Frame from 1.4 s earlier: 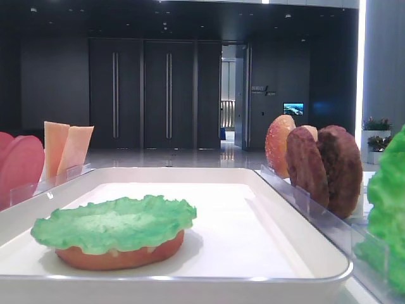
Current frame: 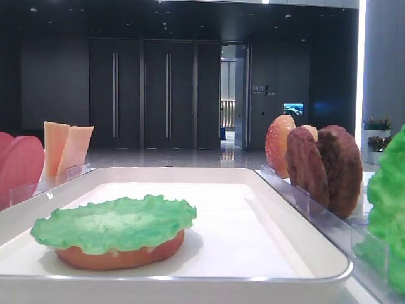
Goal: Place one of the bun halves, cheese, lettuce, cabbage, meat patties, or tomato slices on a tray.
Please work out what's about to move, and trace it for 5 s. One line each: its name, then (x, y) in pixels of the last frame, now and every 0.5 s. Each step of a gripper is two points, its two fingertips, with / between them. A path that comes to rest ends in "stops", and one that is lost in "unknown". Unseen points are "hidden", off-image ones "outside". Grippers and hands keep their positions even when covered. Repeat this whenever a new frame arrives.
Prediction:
black robot gripper: outside outside outside outside outside outside outside (43, 92)/(0, 90) (61, 114)/(0, 111) (64, 132)/(0, 129) (62, 146)/(0, 142)

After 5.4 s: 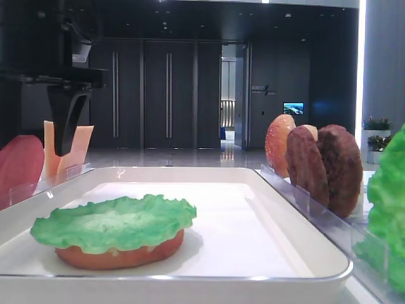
red tomato slice: (19, 176) (19, 176) (16, 175) (9, 157) (28, 135) (62, 117) (96, 100) (123, 129) (129, 146) (131, 160) (134, 174)
black robot gripper: (62, 155)/(0, 149) (43, 158)/(2, 153) (23, 159)/(1, 154) (8, 138)/(0, 134) (26, 114)/(18, 111) (61, 95)/(46, 94) (96, 75)/(74, 77) (119, 103)/(96, 110) (123, 121)/(101, 128) (125, 135)/(103, 143) (127, 150)/(105, 158)

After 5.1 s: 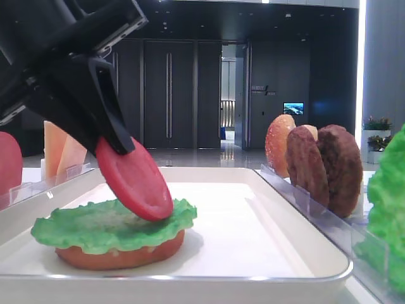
red tomato slice: (134, 177) (125, 182) (116, 193) (111, 203) (108, 210) (106, 217) stops
black robot gripper: (127, 152)/(105, 160) (142, 143)/(85, 176) (142, 142)/(62, 188) (111, 127)/(40, 164) (67, 97)/(19, 117) (24, 68)/(0, 73) outside outside outside outside outside

